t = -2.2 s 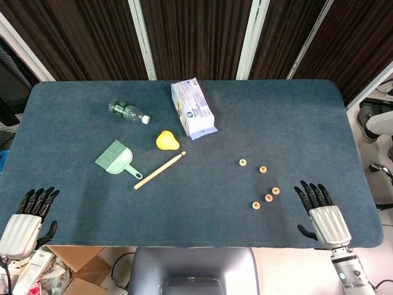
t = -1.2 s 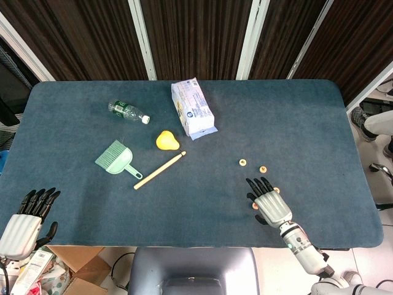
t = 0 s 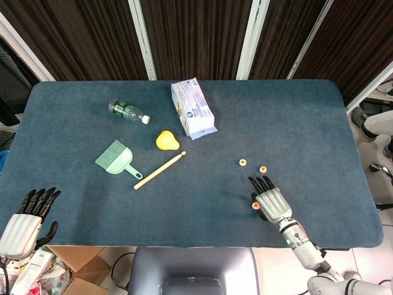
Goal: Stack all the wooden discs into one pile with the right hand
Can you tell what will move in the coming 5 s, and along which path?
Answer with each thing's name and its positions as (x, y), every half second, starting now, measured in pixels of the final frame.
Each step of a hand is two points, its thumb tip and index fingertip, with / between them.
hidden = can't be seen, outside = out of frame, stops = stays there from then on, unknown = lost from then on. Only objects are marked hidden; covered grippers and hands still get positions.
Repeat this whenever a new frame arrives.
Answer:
wooden disc with red character: (256, 205) (265, 201) (270, 198) (269, 198) (268, 198) (268, 198) (268, 198) (268, 198) (268, 198) (268, 198) hidden
wooden disc with red character: (276, 191) hidden hidden hidden hidden (276, 191) (276, 191) (276, 192) (275, 193) (272, 195) (268, 197)
right robot hand: (257, 210)/(254, 200) (266, 206)/(263, 196) (271, 203)/(269, 193) (271, 203)/(268, 193) (273, 201)/(270, 189) (278, 197)/(274, 183) (275, 197)/(273, 186) (276, 197)/(274, 187) (275, 198)/(273, 189) (272, 200)/(269, 190) (268, 202)/(265, 192)

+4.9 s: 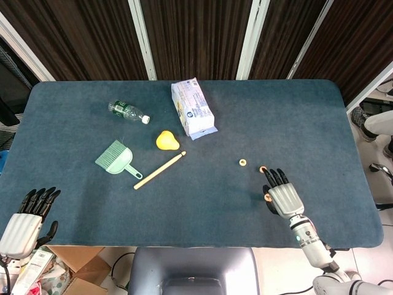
wooden disc with red character: (263, 170) (263, 170) (263, 170) (263, 170) (263, 170) (263, 170) (262, 170) (261, 170) (260, 176) (266, 194) (268, 195)
right robot hand: (268, 202)/(265, 192) (268, 202)/(266, 192) (272, 200)/(266, 184) (273, 175)/(268, 157) (265, 176)/(261, 163) (265, 174)/(262, 165) (264, 174)/(261, 165) (263, 174)/(260, 164) (262, 180)/(259, 170) (268, 199)/(265, 189) (270, 200)/(267, 191)

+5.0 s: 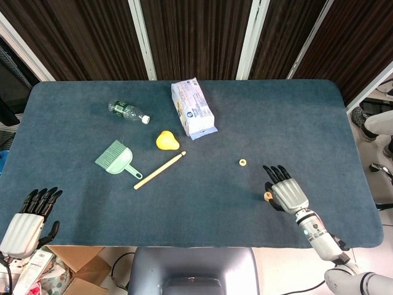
wooden disc with dark character: (243, 162) (243, 162) (243, 162) (243, 162) (243, 162) (243, 162) (243, 162) (242, 162) (241, 170) (247, 185) (267, 191)
right robot hand: (270, 200)/(267, 191) (271, 201)/(268, 191) (274, 200)/(266, 183) (270, 171)/(265, 154) (249, 166)/(245, 151) (244, 166)/(241, 155) (243, 167)/(240, 158) (243, 167)/(240, 158) (242, 175)/(239, 165) (249, 190)/(244, 180) (270, 196)/(265, 186)

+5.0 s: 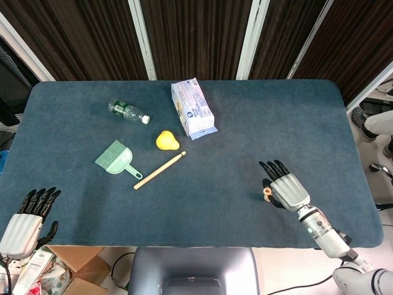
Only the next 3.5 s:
right robot hand: (270, 196)/(265, 186) (273, 198)/(269, 188) (272, 200)/(267, 190) (272, 200)/(268, 190) (273, 199)/(268, 189) (273, 199)/(267, 189) (274, 201)/(267, 190) (280, 198)/(270, 177)

